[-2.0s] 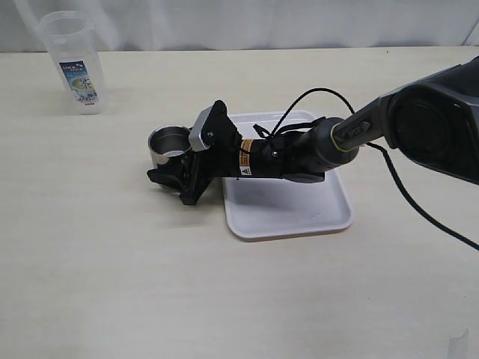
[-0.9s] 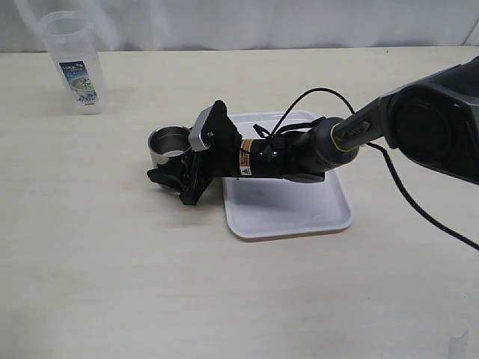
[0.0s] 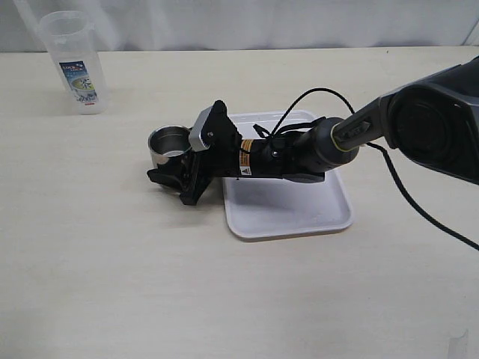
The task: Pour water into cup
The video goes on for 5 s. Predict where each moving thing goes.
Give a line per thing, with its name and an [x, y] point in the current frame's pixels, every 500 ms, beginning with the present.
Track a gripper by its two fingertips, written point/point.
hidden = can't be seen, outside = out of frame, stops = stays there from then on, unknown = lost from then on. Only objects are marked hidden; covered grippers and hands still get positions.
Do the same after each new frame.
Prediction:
stainless steel cup: [171, 156] [171, 156] [171, 156] [171, 155] [174, 135] [204, 102] [264, 99] [271, 113] [279, 127] [282, 133] [283, 133]
robot's right gripper: [146, 174]/[164, 142] [146, 174]/[164, 142] [146, 174]/[164, 142] [145, 172]/[164, 143] [142, 148]/[161, 117] [175, 113]/[196, 83] [243, 110]/[265, 83] [256, 129]/[276, 103] [255, 142]/[275, 117] [255, 141]/[276, 116] [251, 144]/[278, 110]

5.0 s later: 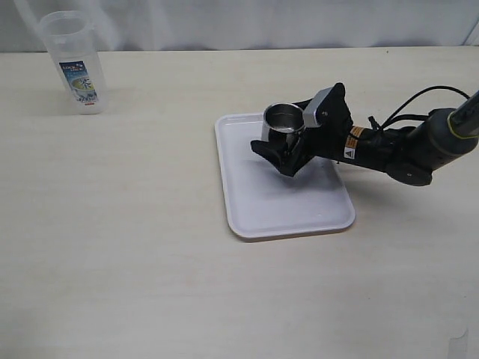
robot's right gripper: [251, 144]/[278, 110] [251, 142]/[280, 108] [250, 134]/[281, 99] [250, 97]/[282, 56] [318, 0]/outside outside outside outside stops

